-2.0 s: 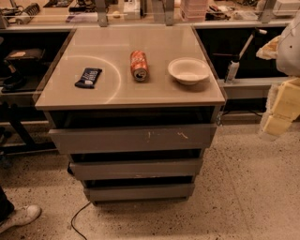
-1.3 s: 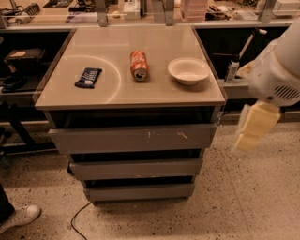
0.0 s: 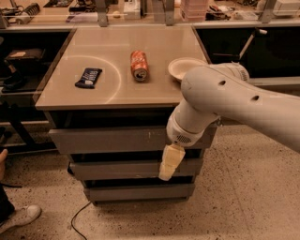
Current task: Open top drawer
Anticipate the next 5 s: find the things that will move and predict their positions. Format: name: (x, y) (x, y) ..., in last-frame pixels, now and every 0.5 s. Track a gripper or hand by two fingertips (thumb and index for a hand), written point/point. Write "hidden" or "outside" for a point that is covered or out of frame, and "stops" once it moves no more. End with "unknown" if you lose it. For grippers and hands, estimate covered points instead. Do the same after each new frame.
gray top drawer: (134, 117) (134, 117) (134, 117) (134, 117) (134, 117) (134, 117) (134, 119) (134, 120) (134, 120) (134, 122) (134, 126)
robot gripper with yellow fingers: (164, 179)/(177, 127) (157, 177)/(170, 127) (151, 175)/(163, 127) (146, 171)/(157, 126) (142, 170)/(152, 126) (141, 175)/(150, 131) (140, 175)/(149, 135) (141, 162)/(147, 141) (143, 151)/(145, 145) stops
human hand: (6, 150)/(3, 168) (11, 146)/(9, 164) (17, 141)/(15, 160) (23, 142)/(20, 161) (27, 148)/(23, 165) outside outside outside outside outside outside

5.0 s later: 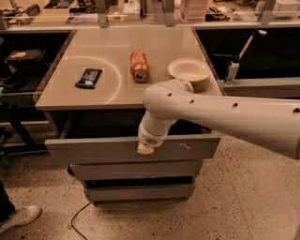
gray top drawer: (134, 126) (134, 131) (134, 133) (134, 135) (134, 143) (134, 147) (134, 148) stops
robot gripper with yellow fingers: (143, 152)/(145, 147) (142, 155)/(145, 149) (142, 157)/(144, 150) (142, 166)/(146, 152) (143, 194)/(152, 155) (144, 217)/(156, 159) (145, 229)/(158, 165) (136, 209)/(148, 150) (132, 203)/(141, 149) (131, 206)/(138, 154) (135, 217)/(141, 161)

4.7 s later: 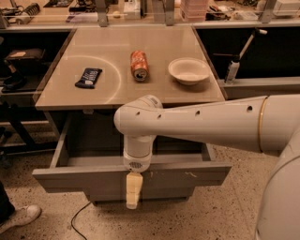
gray top drawer: (134, 148) (133, 151) (133, 153) (133, 154) (133, 154) (133, 154) (133, 154) (133, 154) (133, 154) (133, 159) (132, 163)
robot gripper with yellow fingers: (131, 208)/(137, 155) (138, 222)/(143, 164) (145, 233)/(151, 171) (150, 238)/(157, 175) (147, 232)/(154, 164) (143, 221)/(149, 153) (139, 217)/(144, 155) (138, 218)/(141, 158) (142, 224)/(142, 164) (145, 236)/(147, 173) (148, 238)/(151, 178)

